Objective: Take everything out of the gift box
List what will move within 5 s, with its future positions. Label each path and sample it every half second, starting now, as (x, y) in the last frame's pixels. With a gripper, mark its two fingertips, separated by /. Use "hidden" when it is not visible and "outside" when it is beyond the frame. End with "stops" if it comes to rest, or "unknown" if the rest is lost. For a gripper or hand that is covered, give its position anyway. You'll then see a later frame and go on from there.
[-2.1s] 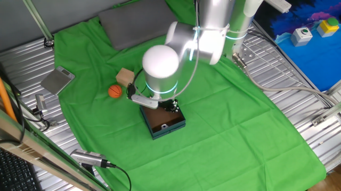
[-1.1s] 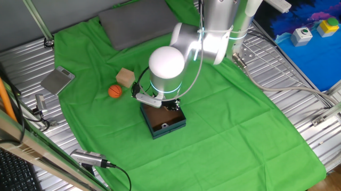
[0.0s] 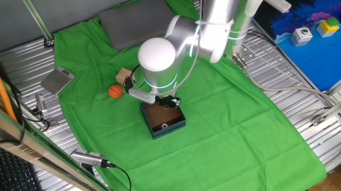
gripper: (165, 106)/(165, 106) (165, 105)/(165, 105) (166, 107)/(163, 105) (167, 109)/(159, 105) (167, 109)/(159, 106) (165, 110)/(157, 108) (160, 116)/(151, 113) (159, 118)/(150, 115) (159, 122)/(151, 119) (161, 123)/(152, 120) (161, 125)/(153, 122)

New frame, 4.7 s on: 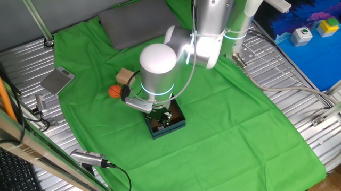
gripper: (161, 124)/(152, 121) (162, 125)/(153, 122) (160, 120)/(159, 120) (161, 112)/(161, 112) (162, 112)/(159, 111) (166, 114)/(154, 110) (169, 116)/(152, 110) (170, 114)/(153, 109) (168, 114)/(156, 109) stops

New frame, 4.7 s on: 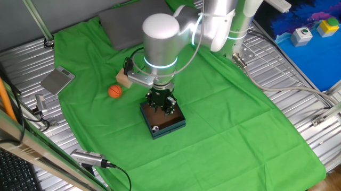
gripper: (165, 114)/(157, 111) (166, 114)/(157, 111) (165, 114)/(157, 111) (165, 114)/(157, 111) (164, 115)/(156, 112) (164, 122)/(156, 119) (164, 122)/(155, 119) (164, 120)/(159, 118) (166, 111)/(166, 111) (173, 98)/(173, 98) (175, 95)/(175, 95)

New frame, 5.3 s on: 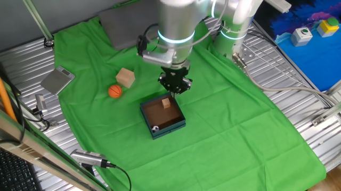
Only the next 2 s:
gripper: (175, 95)/(175, 95) (173, 97)/(173, 97) (165, 103)/(165, 103) (157, 102)/(157, 102) (154, 99)/(154, 99)

